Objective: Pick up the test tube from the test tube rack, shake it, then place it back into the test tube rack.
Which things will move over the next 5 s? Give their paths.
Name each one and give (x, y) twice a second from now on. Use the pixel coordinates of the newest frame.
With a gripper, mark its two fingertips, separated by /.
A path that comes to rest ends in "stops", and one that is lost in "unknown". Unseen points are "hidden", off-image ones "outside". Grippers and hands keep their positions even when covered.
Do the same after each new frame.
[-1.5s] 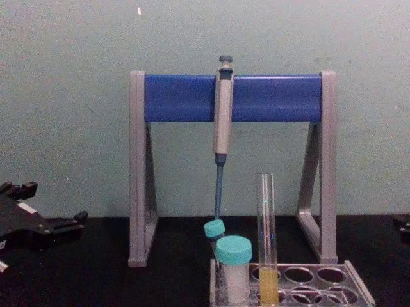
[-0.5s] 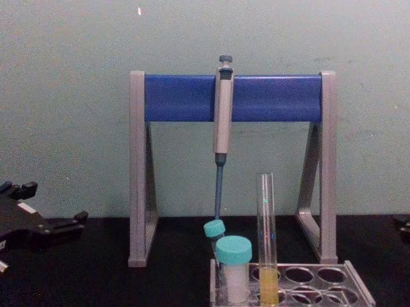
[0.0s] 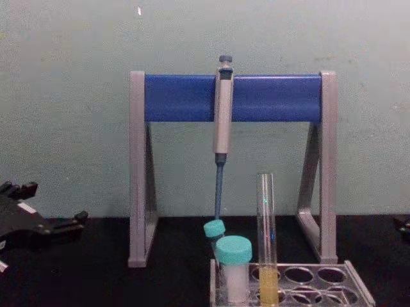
robot's right gripper: (399, 220)/outside (399, 220)/outside (399, 220)/outside (399, 220)/outside (398, 224)/outside (357, 236)/(405, 209) (295, 236)/(339, 216) (257, 226)/(300, 210) (247, 225)/(290, 209) (244, 225)/(287, 209) (247, 222)/(284, 209)

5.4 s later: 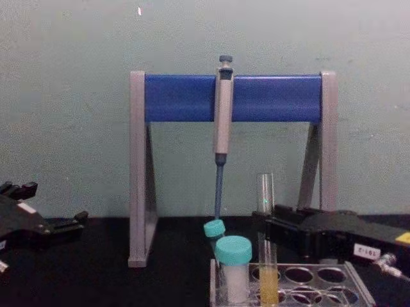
glass test tube with yellow liquid: (267, 243) (269, 241) (272, 238) (275, 227) (280, 202) (286, 177) (297, 146) (296, 144) (326, 159) (290, 175) (300, 164)
robot's right gripper: (256, 219)/(277, 211) (263, 217)/(273, 213) (263, 216)/(273, 213) (259, 213)/(269, 208) (264, 196)/(275, 191) (276, 138)/(287, 134) (287, 111)/(298, 108) (286, 109)/(297, 106) (316, 123)/(327, 119) (282, 136)/(292, 133) (283, 117)/(293, 114)

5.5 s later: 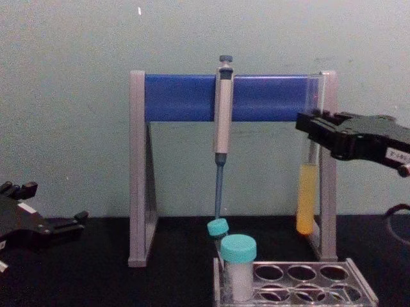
glass test tube with yellow liquid: (310, 153) (327, 178) (285, 166) (297, 158) (298, 159) (324, 156) (333, 174) (298, 171) (296, 165) stops
robot's right gripper: (301, 118)/(311, 115) (316, 138)/(327, 134) (277, 128)/(287, 125) (289, 122)/(300, 119) (290, 122)/(301, 119) (313, 117)/(324, 115) (331, 134)/(343, 130) (285, 132)/(296, 129) (285, 126)/(296, 123) (294, 126)/(305, 123) (290, 124)/(301, 121)

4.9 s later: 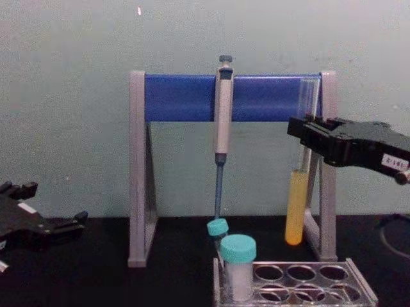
glass test tube with yellow liquid: (302, 161) (285, 176) (282, 191) (281, 208) (280, 224) (278, 237) (277, 244) (278, 245) (272, 244) (268, 242) (268, 242)
robot's right gripper: (293, 123)/(304, 120) (276, 134)/(285, 130) (272, 149)/(281, 144) (271, 165)/(281, 160) (270, 185)/(279, 180) (267, 207)/(276, 201) (265, 221)/(275, 215) (267, 221)/(277, 216) (262, 224)/(279, 214) (252, 230)/(287, 210) (250, 231)/(290, 208)

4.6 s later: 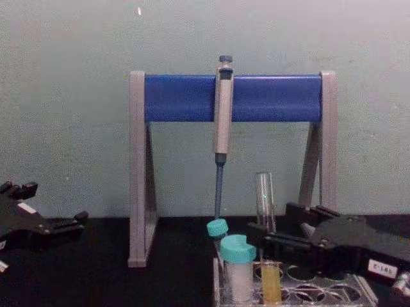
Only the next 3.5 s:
robot's right gripper: (251, 231)/(289, 209) (250, 223)/(290, 200) (316, 107)/(363, 94) (387, 175)/outside (379, 254)/outside (374, 279)/outside stops

